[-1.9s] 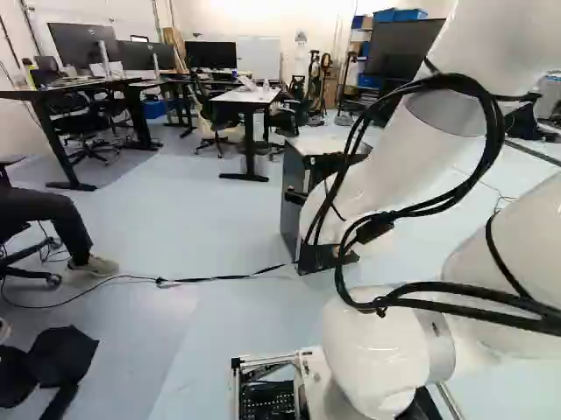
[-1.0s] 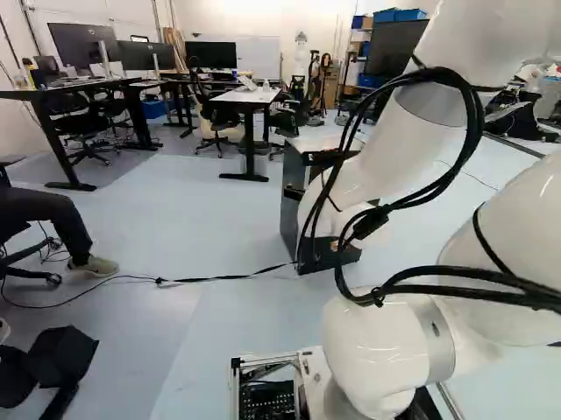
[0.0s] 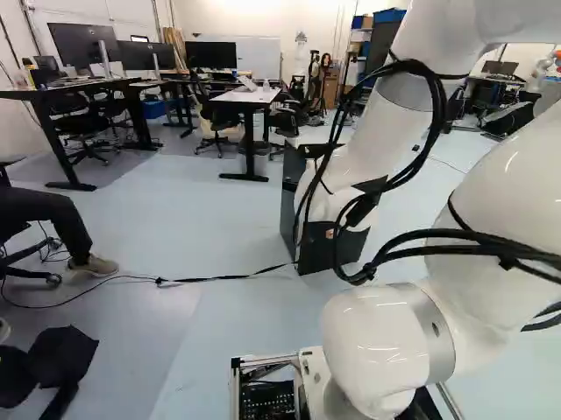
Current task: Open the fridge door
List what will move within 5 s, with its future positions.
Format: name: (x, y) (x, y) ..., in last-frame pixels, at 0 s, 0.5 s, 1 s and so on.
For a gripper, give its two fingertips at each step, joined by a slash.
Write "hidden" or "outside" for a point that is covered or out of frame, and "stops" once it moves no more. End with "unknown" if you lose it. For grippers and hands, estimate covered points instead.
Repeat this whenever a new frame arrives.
gripper: (306, 171)/(346, 178) (310, 165)/(348, 174) (315, 158)/(347, 171) (318, 152)/(343, 170) (320, 149)/(338, 171) (321, 147)/(333, 173) (322, 146)/(329, 175) (322, 150)/(324, 180) (322, 155)/(322, 185) (324, 159)/(322, 188) (327, 161)/(325, 189)

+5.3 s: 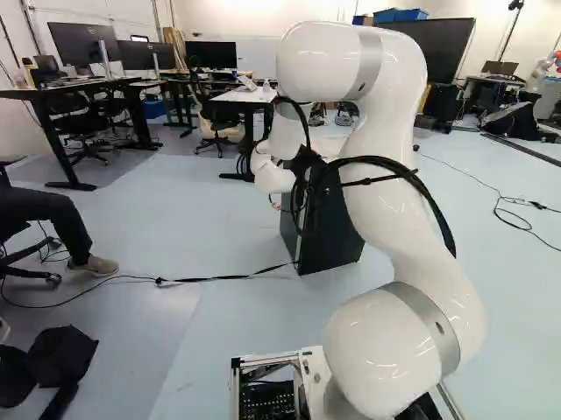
black mini fridge door: (340, 216) (340, 216) (340, 216) (340, 216) (340, 216) (340, 216) (340, 216) (340, 216) (341, 219) (350, 230) (366, 239)
gripper: (329, 163)/(326, 190) (331, 165)/(329, 192) (329, 163)/(326, 190) (328, 163)/(324, 189) (328, 162)/(325, 188) (328, 161)/(325, 186) (329, 161)/(326, 186) (333, 163)/(330, 186) (339, 168)/(336, 190) (354, 188)/(350, 211) (369, 207)/(364, 231)

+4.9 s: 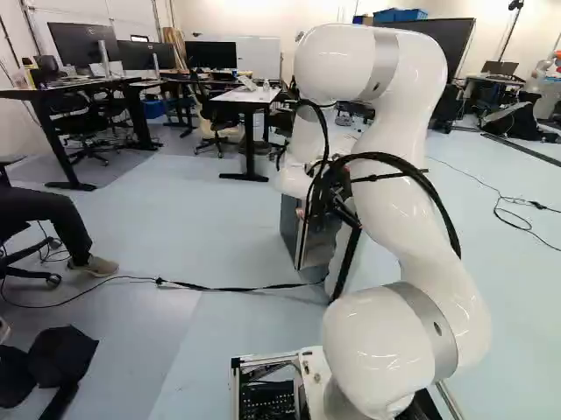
black mini fridge door: (361, 239) (387, 241) (408, 236) stops
long black cable: (161, 282) (182, 290) (199, 295) stops
gripper: (366, 205)/(362, 228) (379, 216)/(373, 240) (381, 213)/(375, 237) (384, 205)/(378, 229) (383, 191)/(377, 216) (382, 183)/(377, 209) (384, 181)/(379, 207) (385, 181)/(380, 207) (386, 180)/(380, 207) (386, 174)/(384, 200) (375, 163)/(382, 188)

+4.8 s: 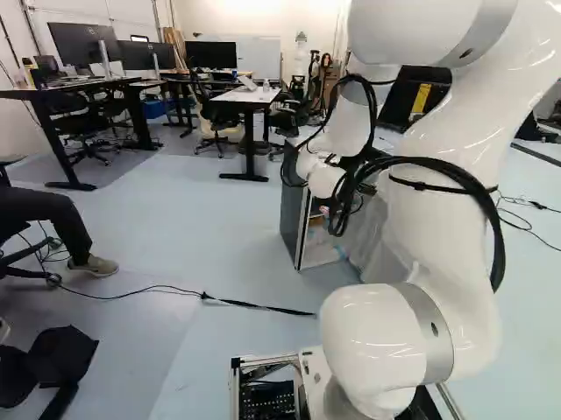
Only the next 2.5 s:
gripper: (384, 168)/(386, 194) (361, 157)/(377, 179) (331, 163)/(362, 178) (298, 179)/(346, 183) (292, 187)/(343, 187) (291, 190)/(343, 188)

